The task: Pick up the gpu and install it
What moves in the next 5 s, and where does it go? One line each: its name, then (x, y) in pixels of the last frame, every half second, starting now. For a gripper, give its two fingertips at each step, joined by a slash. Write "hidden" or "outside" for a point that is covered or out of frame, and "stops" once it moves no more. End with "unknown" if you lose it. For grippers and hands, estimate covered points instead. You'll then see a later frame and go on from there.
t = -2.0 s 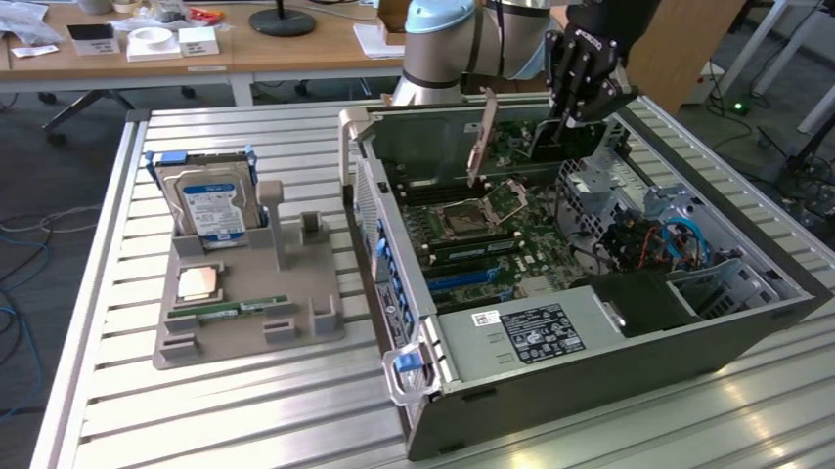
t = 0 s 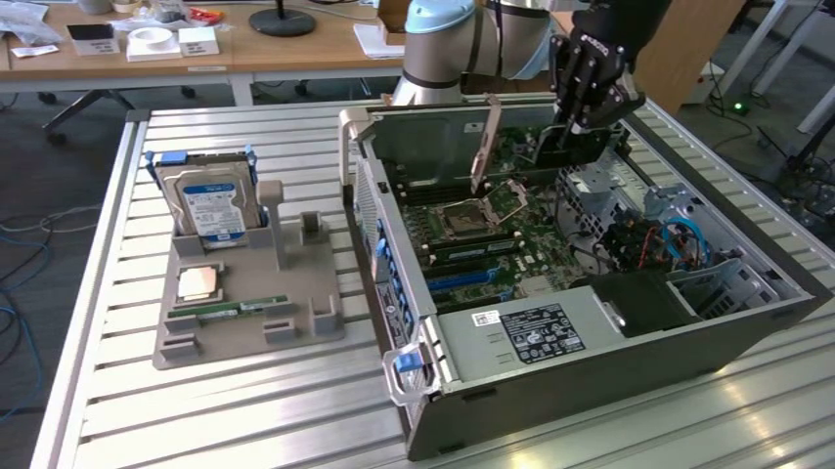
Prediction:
graphics card with metal bracket: (541, 147) (540, 151) (538, 156) (537, 160) (535, 164) (534, 166) stops
gripper: (558, 133)/(565, 142) (557, 135)/(564, 144) (555, 140)/(562, 149) (553, 145)/(559, 154) (550, 150)/(557, 159) (549, 152)/(555, 161) stops

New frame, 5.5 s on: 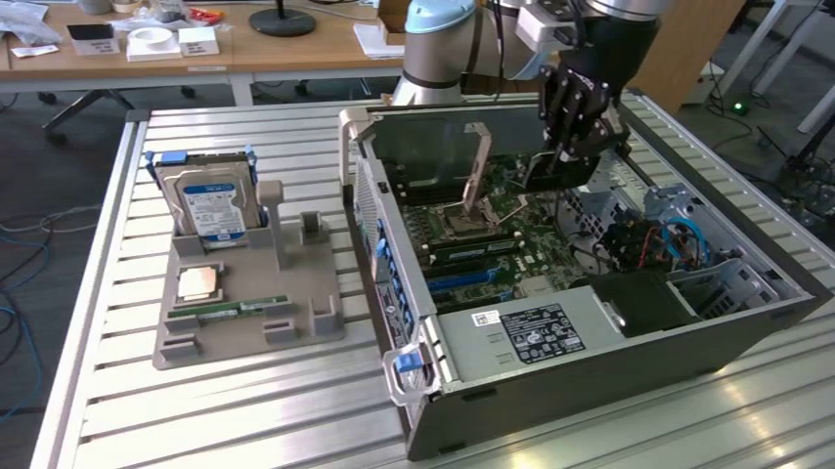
graphics card with metal bracket: (531, 171) (532, 173) (532, 175) (531, 178) (529, 182) (528, 185) (528, 185) (528, 187) stops
gripper: (547, 158)/(554, 167) (549, 160)/(556, 170) (549, 161)/(556, 170) (548, 164)/(555, 173) (546, 168)/(553, 178) (545, 171)/(552, 181) (545, 171)/(552, 181) (545, 172)/(551, 181) (544, 174)/(550, 184) stops

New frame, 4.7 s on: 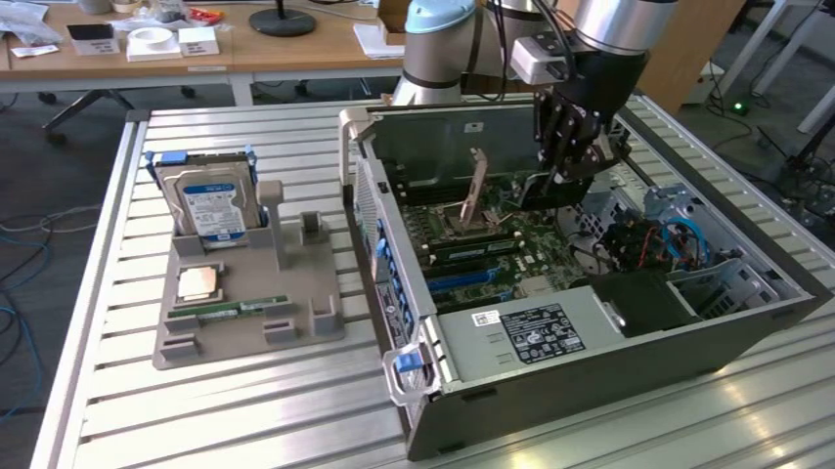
graphics card with metal bracket: (526, 191) (525, 192) (523, 194) (523, 195) (523, 196) (522, 198) (522, 199) (522, 201) (522, 203) stops
gripper: (542, 178)/(549, 187) (542, 179)/(548, 188) (541, 180)/(547, 189) (540, 180)/(546, 190) (540, 182)/(546, 191) (539, 183)/(545, 193) (539, 184)/(545, 193) (540, 185)/(546, 195) (540, 187)/(547, 197) (539, 191)/(545, 200) (538, 194)/(544, 204)

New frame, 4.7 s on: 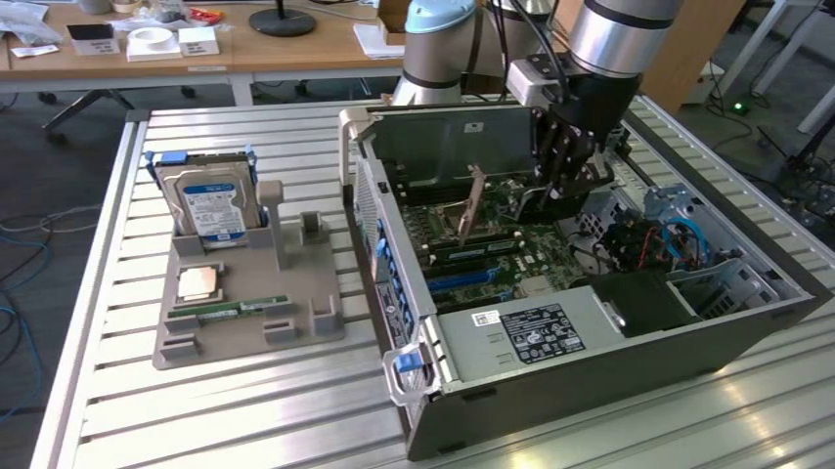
graphics card with metal bracket: (522, 207) (522, 210) (521, 213) (519, 214) (516, 216) (513, 217) (510, 218) (507, 219) (505, 220) stops
gripper: (539, 192)/(545, 202) (537, 195)/(543, 205) (538, 197)/(544, 207) (538, 199)/(544, 209) (535, 201)/(541, 211) (530, 203)/(536, 213) (526, 205)/(532, 214) (524, 205)/(530, 215) stops

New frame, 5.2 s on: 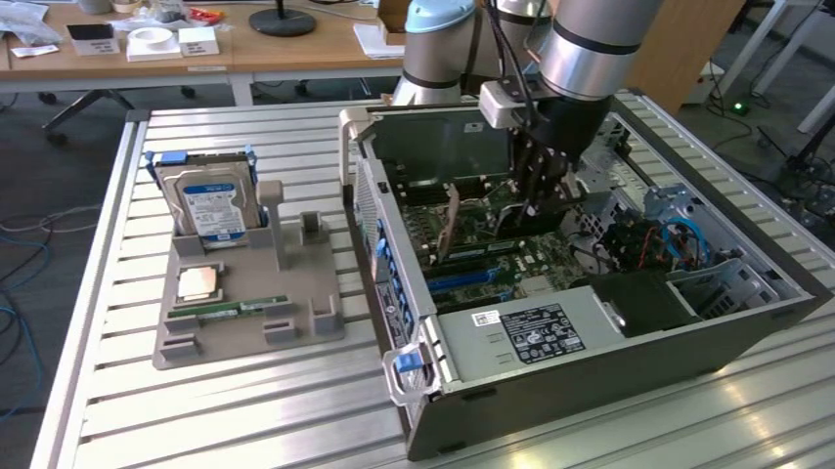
graphics card with metal bracket: (498, 223) (494, 227) (492, 231) (489, 233) (488, 235) (486, 237) (484, 239) (482, 241) stops
gripper: (517, 208)/(523, 217) (513, 211)/(519, 221) (510, 214)/(516, 224) (509, 216)/(514, 226) (507, 218)/(512, 228) (505, 221)/(510, 230) (502, 223)/(508, 233) (500, 224)/(505, 234) stops

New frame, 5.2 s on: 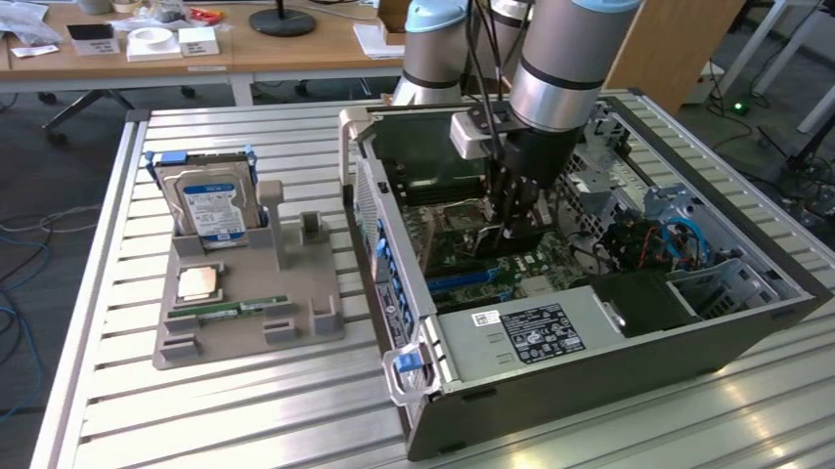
graphics card with metal bracket: (476, 244) (473, 245) (471, 245) (468, 245) (467, 246) (465, 248) stops

